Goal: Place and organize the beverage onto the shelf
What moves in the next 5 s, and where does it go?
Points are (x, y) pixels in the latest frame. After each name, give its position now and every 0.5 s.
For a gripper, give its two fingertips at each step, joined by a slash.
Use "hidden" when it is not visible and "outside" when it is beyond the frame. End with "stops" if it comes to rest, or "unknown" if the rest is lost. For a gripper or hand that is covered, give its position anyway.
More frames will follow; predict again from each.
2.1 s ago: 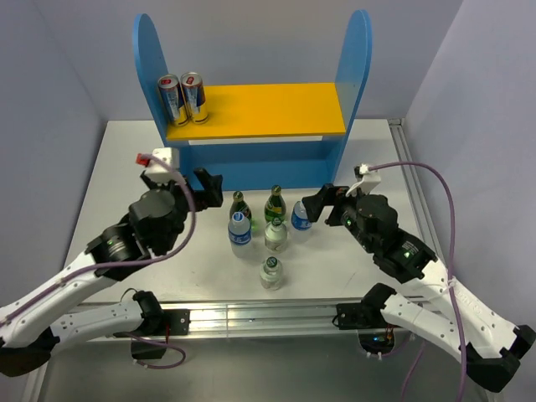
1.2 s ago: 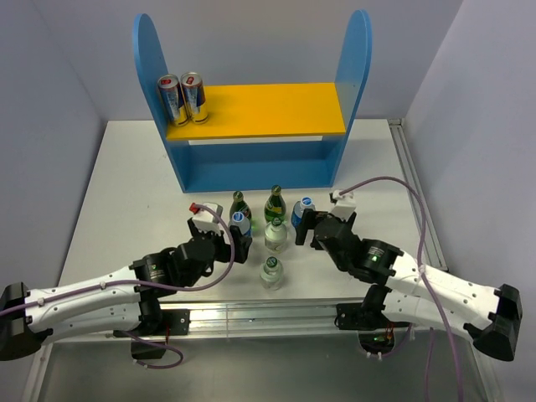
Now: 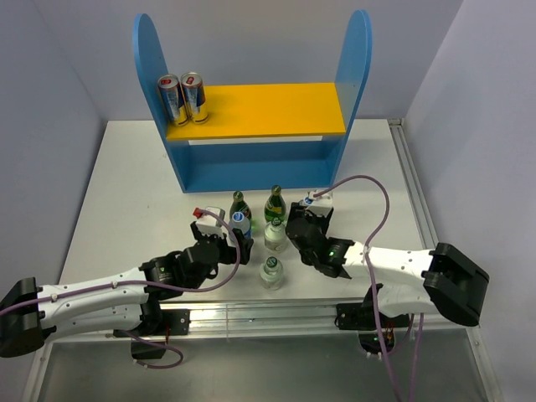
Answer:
blue-label water bottle: (302, 219) (325, 167) (345, 104) hidden (322, 86) (324, 86) stops
blue-label water bottle: (240, 234) (240, 234) (240, 234) (240, 234) (240, 234) (240, 234) hidden hidden (271, 86) (284, 88) (295, 87)
robot's left gripper: (224, 234)/(252, 239) (223, 233)/(251, 238) (227, 230)/(255, 235) (223, 229)/(252, 233) (222, 232)/(251, 235) (230, 230)/(252, 233) (238, 227)/(254, 230) (241, 151)/(262, 156) (265, 78)/(284, 83) (286, 84)/(302, 89) (286, 81)/(313, 93)
robot's right gripper: (294, 210)/(315, 212) (312, 154)/(337, 157) (323, 68)/(351, 73) (311, 77)/(334, 81) (310, 81)/(342, 88) (318, 109)/(351, 116) (321, 152)/(355, 157) (339, 155)/(372, 162) (344, 158)/(377, 166) stops

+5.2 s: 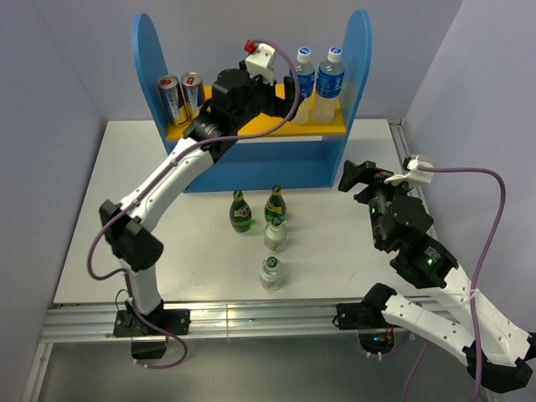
green glass bottle: (240, 213) (240, 213) (240, 213) (239, 212) (236, 210) (216, 193) hidden (202, 165) stops
robot's left gripper: (275, 85)/(303, 97) (223, 182)/(252, 193) (220, 219)/(248, 222) (226, 208)/(252, 209) (230, 201)/(250, 202) (207, 185)/(227, 185) (194, 168)/(214, 165) (193, 162)/(215, 157) (193, 161)/(218, 156) (191, 168)/(217, 164) (210, 172)/(238, 177)
robot's right gripper: (347, 161)/(379, 169) (343, 161)/(375, 169) (337, 164)/(368, 171) (338, 166)/(370, 173) (337, 167)/(369, 174) stops

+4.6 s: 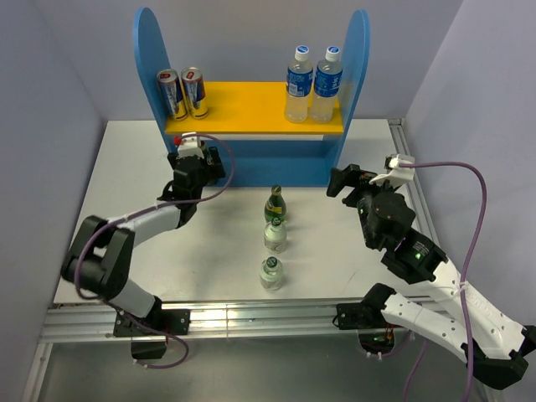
green glass bottle: (205, 165) (205, 165) (205, 165) (205, 165) (205, 165) (205, 165) (205, 165) (205, 165) (204, 165) (199, 162) (194, 160)
green glass bottle: (275, 207) (275, 207) (275, 207) (275, 207) (276, 207) hidden (232, 177) (231, 172) (227, 168) (223, 165) (220, 164)
clear glass bottle: (276, 235) (276, 235) (276, 235) (285, 239) (289, 240) stops
robot's left gripper: (192, 163)/(219, 159) (223, 187)/(249, 196) (241, 208)/(263, 221) (260, 209)/(280, 224) (265, 203)/(287, 216) (266, 195)/(284, 202) (236, 179)/(255, 183) (227, 170)/(246, 172) (222, 165)/(241, 166) (217, 161)/(236, 161) (212, 160)/(232, 159)

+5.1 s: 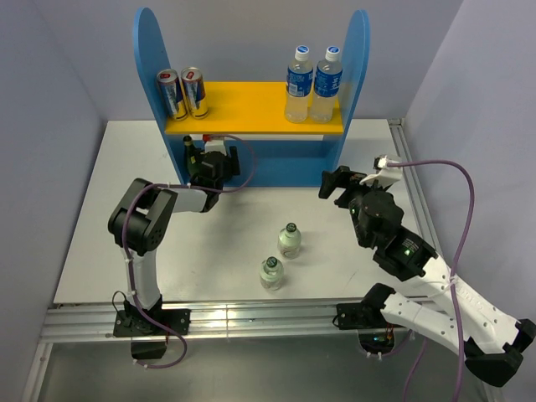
robot's left gripper: (210, 160)/(233, 159) (209, 162)/(234, 160) (206, 167)/(231, 164) (212, 171)/(239, 169) (214, 184)/(241, 182) (214, 201)/(242, 203) (213, 203)/(240, 206) (219, 206)/(245, 214) (227, 224)/(251, 234) (241, 237)/(264, 252) (239, 249)/(260, 265)

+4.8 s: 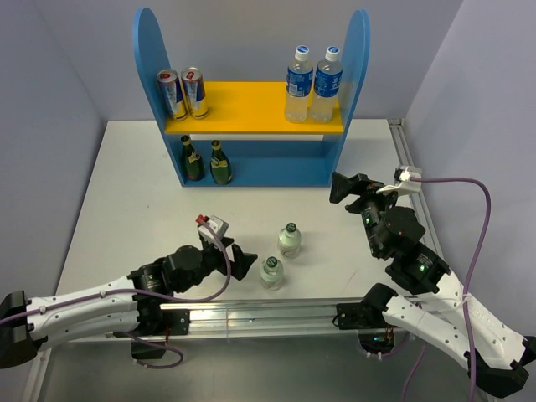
clear glass bottle: (271, 273) (271, 273) (271, 271) hidden hidden hidden hidden (275, 157) stops
robot's left gripper: (234, 240)/(256, 255) (254, 261)/(273, 281) (259, 252)/(283, 267) (270, 245)/(289, 255) (235, 228)/(255, 232) (262, 173)/(281, 177) (269, 155)/(286, 159) (263, 156)/(287, 161) (261, 161)/(286, 167) (248, 187)/(274, 194) (251, 234)/(277, 246)
robot's right gripper: (334, 172)/(363, 178) (334, 172)/(363, 179) (334, 173)/(363, 179) (335, 173)/(364, 179) (332, 175)/(361, 181) (330, 177)/(358, 182) (327, 178)/(355, 182) stops

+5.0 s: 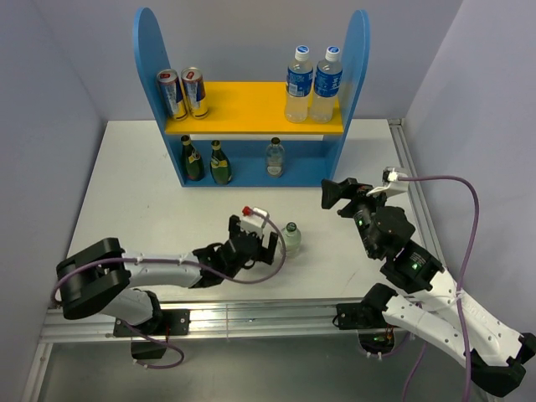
clear glass bottle: (275, 157) (275, 157) (275, 157) (275, 157) (273, 156) (265, 152) (256, 146) stops
clear glass bottle: (290, 240) (290, 240) hidden hidden hidden hidden (297, 160) stops
robot's left gripper: (250, 231)/(276, 242) (268, 242)/(292, 257) (290, 223)/(309, 231) (286, 185)/(305, 192) (296, 165)/(314, 172) (289, 151)/(313, 157) (286, 160)/(310, 167) (280, 175)/(306, 183) (239, 172)/(271, 176) (197, 162)/(232, 162) (198, 166)/(233, 167)
robot's right gripper: (324, 179)/(352, 184) (323, 180)/(351, 184) (324, 179)/(352, 184) (323, 180)/(351, 184) (323, 180)/(351, 185) (322, 181)/(350, 185) (322, 180)/(350, 185) (324, 181)/(351, 186) (323, 164)/(353, 169) (329, 165)/(361, 170) (330, 166)/(362, 171)

